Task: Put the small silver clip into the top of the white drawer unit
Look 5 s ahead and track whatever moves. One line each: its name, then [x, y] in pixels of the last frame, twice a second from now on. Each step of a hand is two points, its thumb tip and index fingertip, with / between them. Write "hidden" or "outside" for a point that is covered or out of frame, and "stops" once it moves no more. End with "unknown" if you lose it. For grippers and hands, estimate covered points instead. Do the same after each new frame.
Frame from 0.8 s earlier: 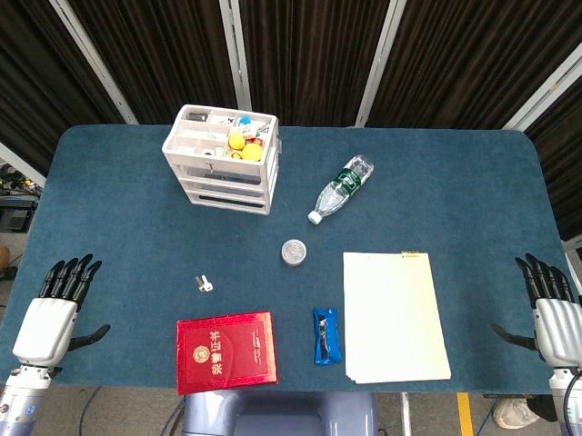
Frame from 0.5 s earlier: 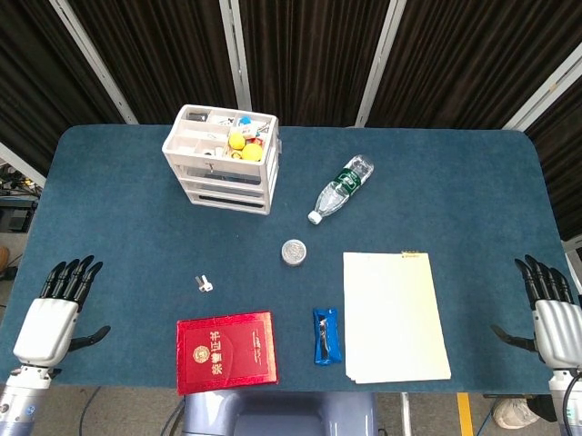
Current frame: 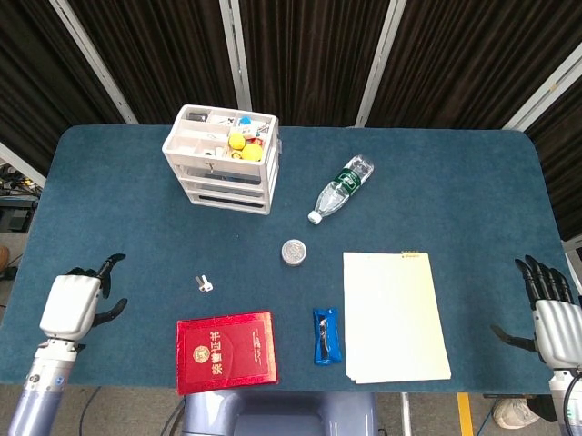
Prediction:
small silver key-like clip: [205, 284] [205, 284] [205, 284] [205, 284] [205, 284] [205, 284] [205, 284] [206, 271] [201, 236] hidden [216, 203]
left robot hand: [125, 300]/[125, 256] [171, 291]/[170, 276] [195, 287]/[194, 280] [204, 288]/[203, 280] [205, 288]/[204, 281] [206, 289]/[205, 282] [208, 287]/[206, 282] [205, 270]/[204, 265] [200, 233]/[202, 226] [203, 208]/[208, 193] [214, 198]/[221, 185]

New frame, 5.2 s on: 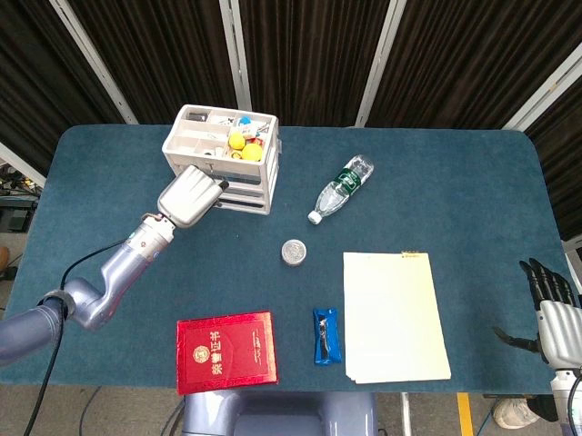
small silver key-like clip: [216, 203] [208, 192] [212, 189] [211, 183] [211, 180] stops
left robot hand: [219, 195]/[227, 184] [211, 183]/[218, 174] [215, 183]/[223, 173] [213, 176]/[221, 165] [212, 174]/[220, 162] [211, 173]/[219, 159] [209, 172]/[218, 157] [210, 171]/[217, 156] [212, 171]/[219, 156] [212, 173]/[221, 151] [207, 186]/[212, 159]

